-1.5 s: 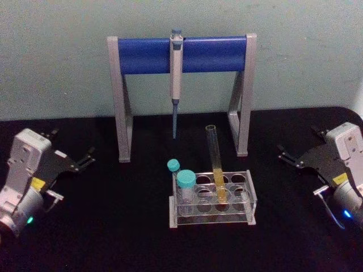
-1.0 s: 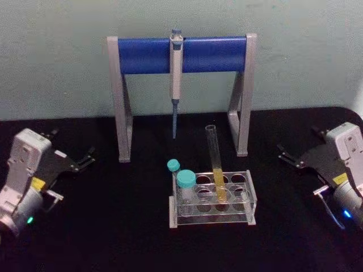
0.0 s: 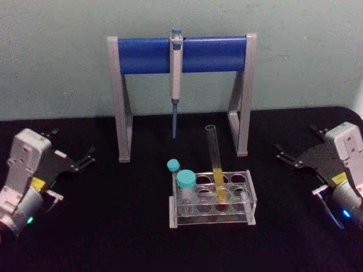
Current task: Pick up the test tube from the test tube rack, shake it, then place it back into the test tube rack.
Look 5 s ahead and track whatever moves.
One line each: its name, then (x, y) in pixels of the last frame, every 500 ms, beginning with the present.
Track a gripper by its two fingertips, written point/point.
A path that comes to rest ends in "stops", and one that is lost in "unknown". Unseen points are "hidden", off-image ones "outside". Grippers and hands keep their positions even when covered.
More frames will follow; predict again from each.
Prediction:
glass test tube with yellow liquid: (217, 165) (217, 165) (217, 165) (217, 165) (217, 165) (217, 165) (217, 165) (217, 165) (217, 166) (217, 164) (220, 150)
robot's right gripper: (280, 145)/(313, 127) (272, 132)/(305, 112) (230, 145)/(258, 121) (203, 150)/(228, 127) (198, 155)/(221, 133) (199, 155)/(222, 133) (199, 154)/(221, 134) (204, 148)/(216, 138) (208, 146)/(214, 141) (208, 145)/(214, 140) (213, 132)/(218, 127)

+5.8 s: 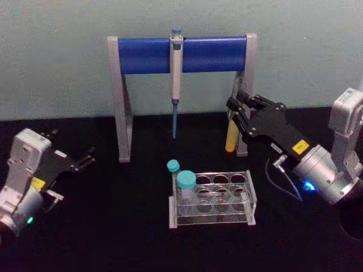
glass test tube with yellow liquid: (235, 114) (233, 114) (224, 127) (248, 139) (259, 124) (234, 120) (232, 142) (269, 142) (253, 122) (247, 133) (246, 140)
robot's right gripper: (233, 97)/(240, 92) (231, 98)/(238, 93) (218, 107)/(224, 101) (243, 125)/(249, 119) (261, 105)/(268, 100) (233, 101)/(239, 96) (231, 121)/(236, 115) (266, 123)/(271, 117) (249, 105)/(255, 99) (223, 109)/(228, 103) (245, 123)/(250, 117)

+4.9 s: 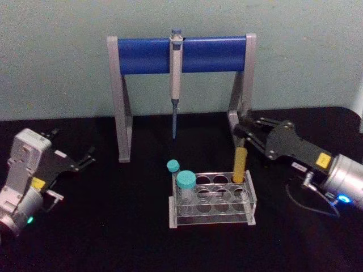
glass test tube with yellow liquid: (242, 143) (253, 128) (236, 123) (231, 137) (227, 142) (224, 149) (222, 156) (220, 162) (219, 164) stops
robot's right gripper: (239, 124)/(244, 118) (254, 107)/(260, 102) (231, 104)/(236, 98) (232, 118)/(237, 112) (226, 123)/(231, 117) (221, 130)/(226, 124) (218, 138)/(222, 132) (215, 144)/(219, 138) (213, 147)/(218, 141) (214, 147)/(218, 141) (211, 149)/(219, 138)

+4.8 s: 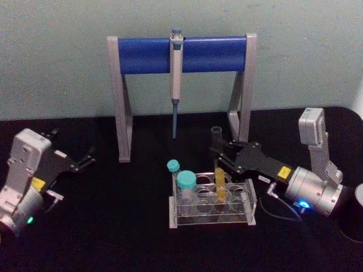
robot's right gripper: (213, 147)/(218, 141) (207, 152)/(222, 135) (206, 156)/(225, 132) (206, 154)/(225, 130) (229, 119)/(255, 96) (268, 122)/(300, 108) (269, 149)/(301, 138) stops

